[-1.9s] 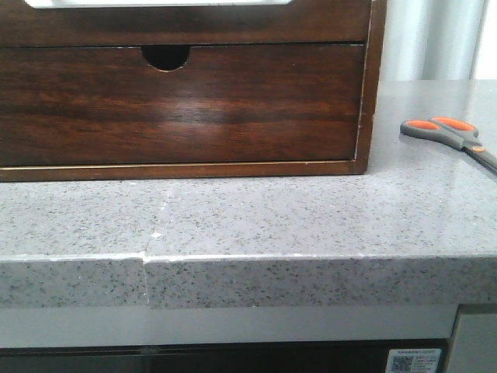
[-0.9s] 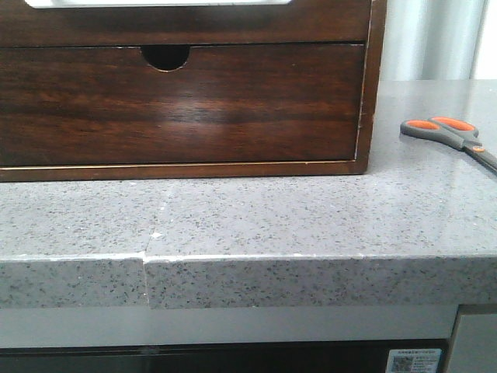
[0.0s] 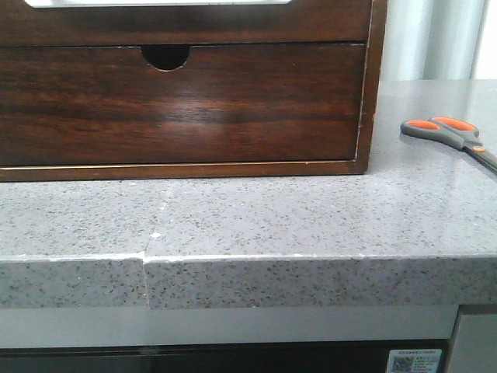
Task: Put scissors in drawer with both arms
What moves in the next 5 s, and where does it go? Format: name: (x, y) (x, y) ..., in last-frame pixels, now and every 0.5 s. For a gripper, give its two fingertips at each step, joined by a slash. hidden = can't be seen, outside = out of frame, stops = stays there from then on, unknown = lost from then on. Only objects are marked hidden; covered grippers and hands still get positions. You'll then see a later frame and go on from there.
wooden drawer with white insert: (180, 21) (180, 21) (180, 21) (180, 21) (180, 21) (180, 21) (180, 21) (180, 21) (187, 21) (205, 21) (218, 25)

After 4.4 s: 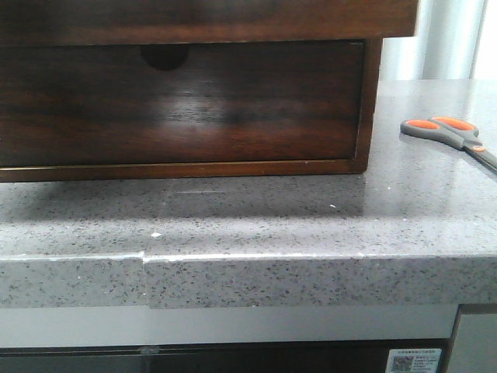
wooden drawer with white insert: (202, 20) (215, 24) (228, 28) (228, 40) stops
right gripper: outside outside outside outside outside outside (488, 80)/(495, 82) (447, 125)/(495, 126) (443, 148)/(495, 146) outside outside

